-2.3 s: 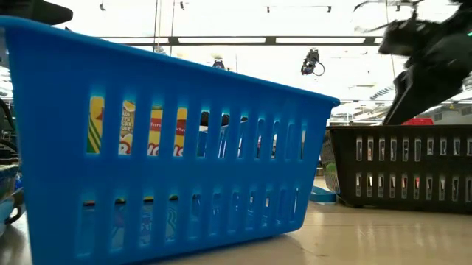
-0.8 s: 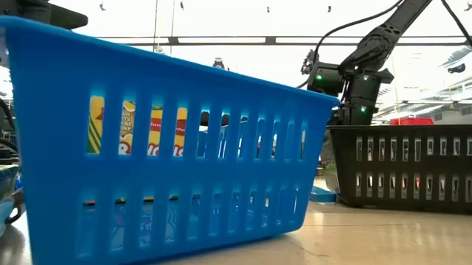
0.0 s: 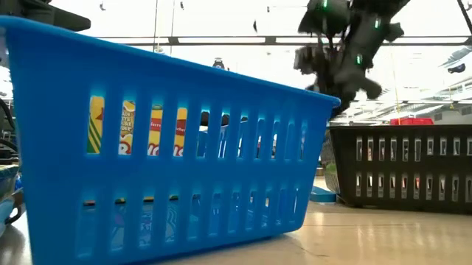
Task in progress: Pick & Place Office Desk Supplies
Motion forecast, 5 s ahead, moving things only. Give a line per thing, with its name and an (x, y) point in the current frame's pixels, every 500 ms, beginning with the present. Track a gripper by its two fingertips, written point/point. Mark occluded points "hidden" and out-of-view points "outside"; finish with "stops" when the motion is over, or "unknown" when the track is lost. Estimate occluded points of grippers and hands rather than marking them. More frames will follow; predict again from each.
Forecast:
blue coil wristband keychain: hidden (246, 37) (244, 25) (241, 12) (239, 0) (233, 0) (207, 2) (177, 5) hidden hidden hidden
left gripper: (89, 21)/(89, 26) (101, 0)/(128, 32) (147, 0)/(170, 26) (193, 0)/(212, 20) (240, 0)/(254, 13) (238, 0)/(246, 3) (211, 0)/(213, 2) (140, 0)/(142, 4) (46, 0)/(48, 1) outside outside
right gripper: (322, 126)/(320, 124) (257, 30)/(257, 28) (254, 20)/(255, 19) (252, 10)/(252, 9) (249, 0)/(250, 0) (248, 0)/(249, 0) (246, 0)/(246, 5) (252, 23)/(252, 31) (269, 79)/(274, 77) (280, 89)/(283, 86) (305, 109)/(306, 105)

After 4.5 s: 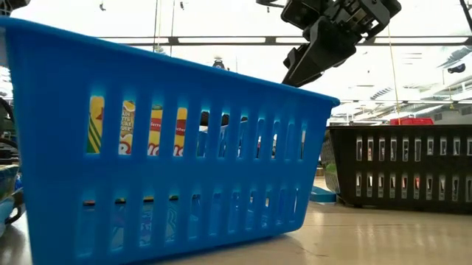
left gripper: outside outside outside (136, 0)/(144, 2) (206, 0)/(220, 0) (225, 0)/(237, 0) stops
right gripper: (280, 89)/(283, 86) (305, 109)/(306, 105) (330, 128)/(328, 125) (356, 149)/(352, 145) (388, 175)/(381, 171) (399, 165)/(391, 160) (404, 176)/(396, 172) (406, 185)/(401, 182) (383, 171)/(380, 168) (339, 139)/(338, 137) (286, 70)/(285, 69)

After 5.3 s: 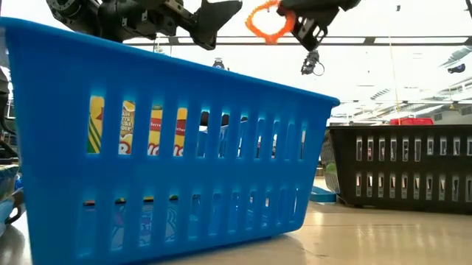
orange coil wristband keychain: (270, 21) (257, 1) (253, 0) (251, 0) (223, 3) (149, 14) hidden hidden hidden hidden hidden
left gripper: (230, 0)/(241, 4) (251, 0)/(262, 5) (260, 0)/(263, 0) (255, 0)/(258, 0) (232, 1)/(234, 4) (158, 15)/(160, 20) outside outside outside outside (66, 0)/(94, 9)
right gripper: (280, 7)/(280, 10) (271, 0)/(271, 0) (268, 0)/(268, 0) (269, 0)/(268, 0) (280, 0)/(278, 0) (299, 12)/(288, 24) (310, 16)/(293, 36) (310, 13)/(293, 34) (305, 20)/(290, 39) (297, 39)/(288, 54) (279, 89)/(282, 87)

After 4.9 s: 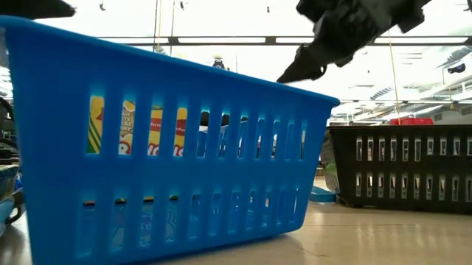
yellow coil wristband keychain: hidden hidden hidden hidden hidden hidden hidden (190, 28) (187, 20) (186, 21) (168, 22)
left gripper: (48, 0)/(74, 11) (136, 0)/(170, 0) (138, 10)/(166, 15) (140, 20)/(162, 30) (140, 27)/(158, 41) (138, 22)/(158, 39) (135, 17)/(157, 36) (138, 12)/(162, 33) (165, 10)/(188, 32) (190, 18)/(202, 32) (178, 26)/(178, 30)
right gripper: (277, 81)/(282, 79) (284, 122)/(282, 116) (276, 132)/(275, 127) (267, 143)/(267, 139) (256, 142)/(257, 140) (237, 99)/(238, 98) (218, 56)/(219, 57) (201, 18)/(203, 21) (197, 8)/(198, 11) (196, 7)/(198, 10) (199, 4)/(196, 14)

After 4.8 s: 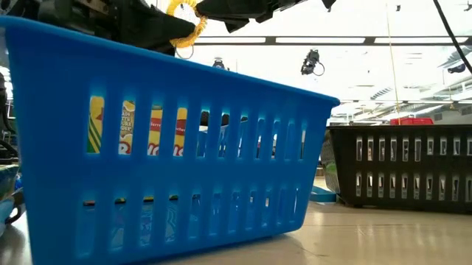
yellow coil wristband keychain: (186, 22) (142, 21) (6, 13) hidden hidden hidden hidden hidden hidden hidden hidden
left gripper: (194, 26)/(194, 30) (154, 24)/(154, 29) (9, 15)/(10, 18) outside outside outside outside outside outside outside outside
right gripper: (196, 7)/(198, 10) (204, 0)/(192, 18) (213, 0)/(201, 12) (231, 5)/(212, 28) (230, 12)/(215, 34) (229, 19)/(217, 40) (228, 33)/(222, 41) (225, 60)/(234, 33) stops

